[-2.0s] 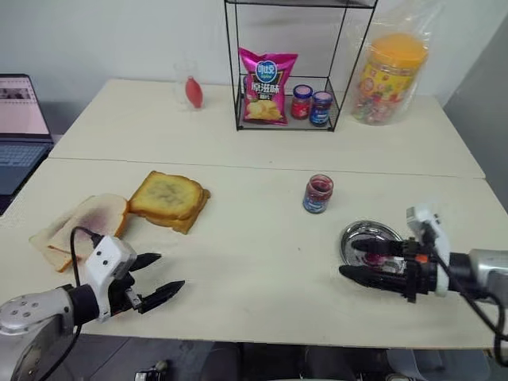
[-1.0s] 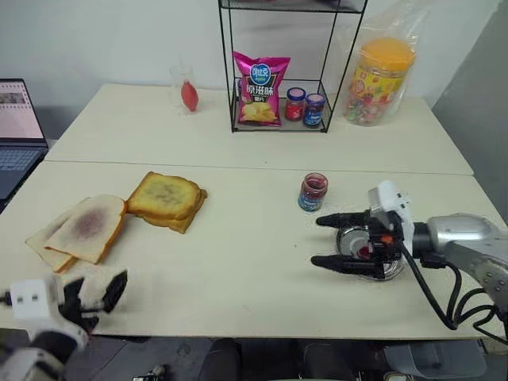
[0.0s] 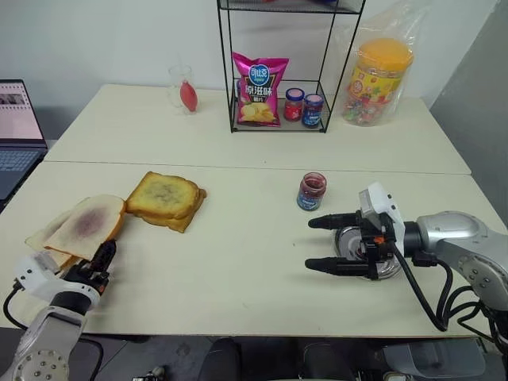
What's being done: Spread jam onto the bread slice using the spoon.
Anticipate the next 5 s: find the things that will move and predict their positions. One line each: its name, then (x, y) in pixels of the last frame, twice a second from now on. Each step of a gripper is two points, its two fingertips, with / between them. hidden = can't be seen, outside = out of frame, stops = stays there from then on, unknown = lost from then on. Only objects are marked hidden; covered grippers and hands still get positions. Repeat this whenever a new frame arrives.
white bread slice: (87, 226) (80, 223) (91, 184) (250, 217) (264, 236) (265, 236) (260, 238) (256, 240) stops
clear plastic spoon: hidden hidden (379, 253) (378, 252) (380, 252) (381, 251) (378, 249) (376, 248) (374, 244) (374, 244) (372, 232)
left gripper: (106, 247)/(113, 240) (88, 241)/(91, 235) (100, 190)/(103, 185) (237, 225)/(240, 228) (240, 241)/(245, 247) (263, 224)/(267, 242) (288, 204)/(289, 238) (302, 191)/(302, 236) (293, 195)/(294, 238) (291, 196)/(294, 238) (285, 194)/(290, 234)
right gripper: (308, 223)/(305, 263) (309, 223)/(305, 261) (317, 221)/(312, 258) (332, 226)/(317, 259) (341, 229)/(322, 260) (359, 229)/(347, 253) (381, 233)/(376, 248) (398, 233)/(400, 242) (400, 221)/(403, 245) (402, 229)/(401, 238) (398, 214)/(398, 221)

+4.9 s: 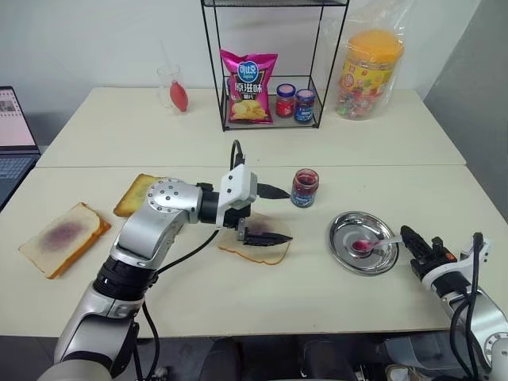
clear plastic spoon: (375, 242) (359, 191) (337, 165) (320, 162) (315, 169) (311, 175) (313, 174) (315, 171) (317, 171) (319, 169) (315, 160)
left gripper: (291, 197)/(293, 238) (265, 180)/(276, 215) (258, 173)/(274, 205) (259, 172)/(277, 203) (256, 170)/(274, 202) (253, 169)/(272, 200) (252, 168)/(271, 200) (252, 168)/(271, 200) (253, 169)/(272, 201) (254, 170)/(272, 201) (249, 169)/(268, 202)
right gripper: (402, 226)/(402, 233) (381, 163)/(383, 170) (352, 132)/(354, 140) (329, 131)/(331, 138) (321, 142)/(323, 148) (313, 152)/(314, 158) (317, 150)/(319, 156) (324, 145)/(325, 152) (328, 146)/(330, 153) (337, 145)/(338, 153) (338, 136)/(338, 144)

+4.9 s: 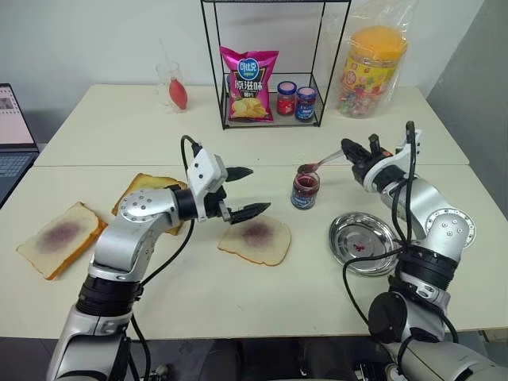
clear plastic spoon: (321, 162) (294, 153) (268, 200) (264, 214) (254, 217) (252, 217) (248, 215) (248, 226) (269, 226) stops
left gripper: (253, 171)/(271, 204) (233, 160)/(252, 194) (198, 226)/(214, 263) (202, 236)/(218, 275) (203, 234)/(219, 272) (200, 235)/(216, 272) (202, 233)/(217, 271) (202, 237)/(217, 274) (206, 233)/(221, 271) stops
right gripper: (343, 140)/(343, 147) (317, 123)/(317, 131) (277, 167)/(279, 173) (266, 183)/(268, 189) (253, 186)/(256, 190) (250, 185)/(252, 190) (252, 182)/(255, 187) (256, 196)/(257, 201) (277, 197)/(279, 202) (279, 199)/(280, 204) (281, 201)/(282, 206)

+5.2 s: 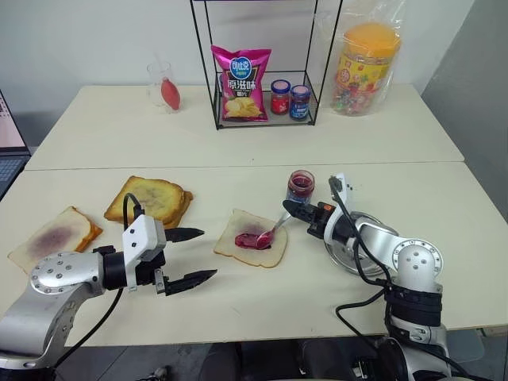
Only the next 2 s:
clear plastic spoon: (273, 230) (295, 214) (317, 198) (354, 217) (376, 230)
left gripper: (205, 232)/(218, 271) (229, 200)/(233, 242) (252, 169)/(247, 214) (279, 193)/(274, 236) (291, 210)/(290, 250)
right gripper: (283, 202)/(284, 206) (309, 184)/(311, 190) (336, 167)/(337, 174) (376, 191)/(377, 198) (401, 210)/(402, 217)

